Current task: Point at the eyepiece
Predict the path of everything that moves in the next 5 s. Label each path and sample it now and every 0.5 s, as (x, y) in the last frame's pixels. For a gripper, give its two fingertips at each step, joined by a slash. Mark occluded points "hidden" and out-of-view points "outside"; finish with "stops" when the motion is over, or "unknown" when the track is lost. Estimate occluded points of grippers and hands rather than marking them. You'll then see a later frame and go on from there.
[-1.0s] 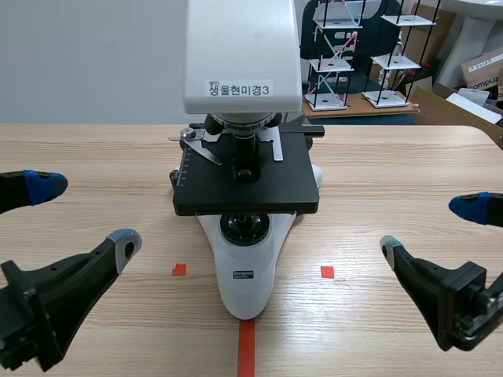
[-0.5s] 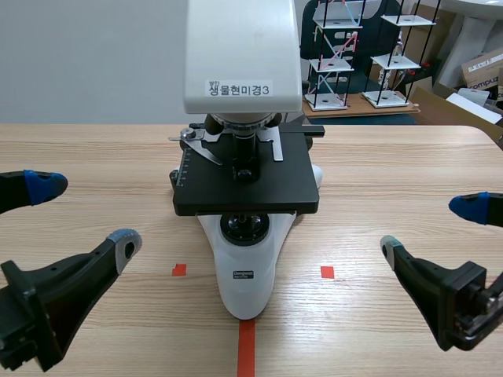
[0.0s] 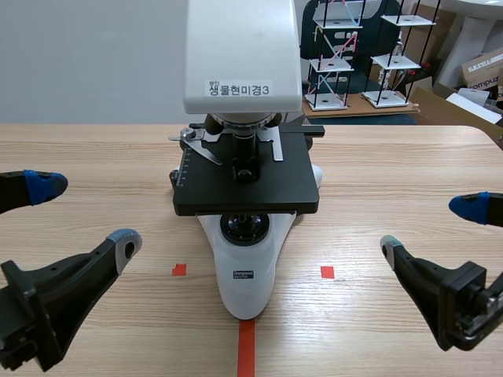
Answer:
robot's right gripper: (394, 241)/(457, 202) (394, 241)/(457, 202) (394, 241)/(457, 202) (442, 160)/(442, 160) (458, 34)/(459, 34) outside outside outside stops

